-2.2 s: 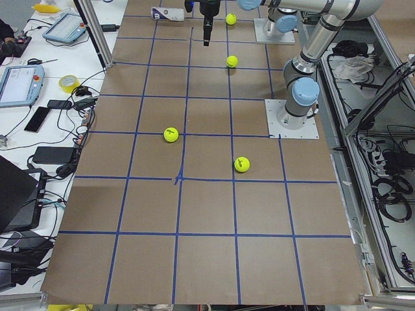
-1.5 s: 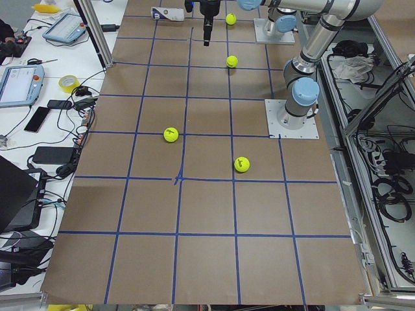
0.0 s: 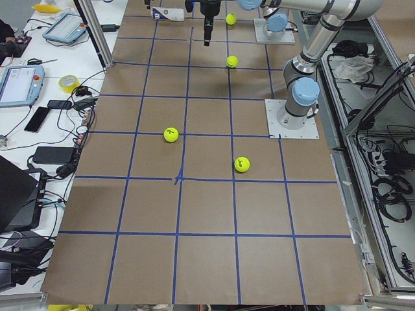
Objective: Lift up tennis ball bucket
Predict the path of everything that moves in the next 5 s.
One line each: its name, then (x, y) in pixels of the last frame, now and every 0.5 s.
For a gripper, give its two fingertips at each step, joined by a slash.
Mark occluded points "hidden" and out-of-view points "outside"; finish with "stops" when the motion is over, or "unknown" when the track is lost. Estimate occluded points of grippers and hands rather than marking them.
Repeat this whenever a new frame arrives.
white tennis ball can: (167, 14) (167, 14) (167, 14) (168, 14) (167, 16) (163, 20) (161, 31) (167, 43) (177, 53) (186, 62) (186, 63)
robot's right gripper: (150, 11)/(153, 3) (153, 17)/(157, 9) (156, 21)/(159, 14) (158, 22)/(160, 15) (159, 20)/(159, 15) (157, 27)/(153, 23) (158, 42)/(151, 39) (171, 59)/(162, 57) (185, 68)/(176, 66) (191, 74)/(180, 72) (194, 74)/(179, 71)

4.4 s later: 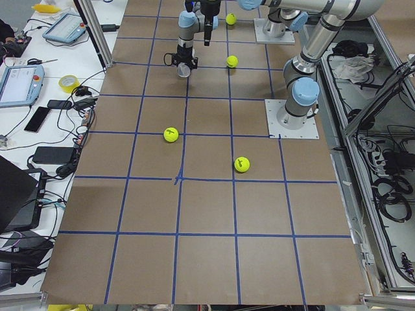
white tennis ball can: (185, 62) (186, 63) (186, 64) (186, 64) (186, 64) (186, 64) hidden hidden hidden hidden (167, 60)
robot's left gripper: (207, 47)/(207, 34) (206, 47)/(207, 34) (206, 47)/(207, 34) (202, 47)/(203, 33) (190, 55)/(191, 38) (187, 66)/(187, 49) (183, 74)/(183, 57) (182, 75)/(181, 59) (181, 67)/(180, 59) (178, 58)/(178, 58) (166, 52)/(166, 52)
robot's right gripper: (190, 74)/(180, 72) (194, 74)/(179, 71) (190, 67)/(175, 63) (181, 42)/(167, 36) (184, 11)/(174, 4) outside outside outside stops

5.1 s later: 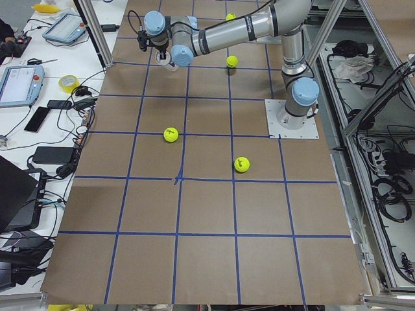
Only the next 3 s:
white tennis ball can: (167, 60) (165, 65) (164, 68) stops
robot's left gripper: (164, 54)/(164, 54) (162, 53)/(162, 53) (164, 55)/(164, 55) (164, 58)/(165, 56) (165, 48)/(169, 39) (187, 33)/(191, 23) (205, 42)/(208, 31)

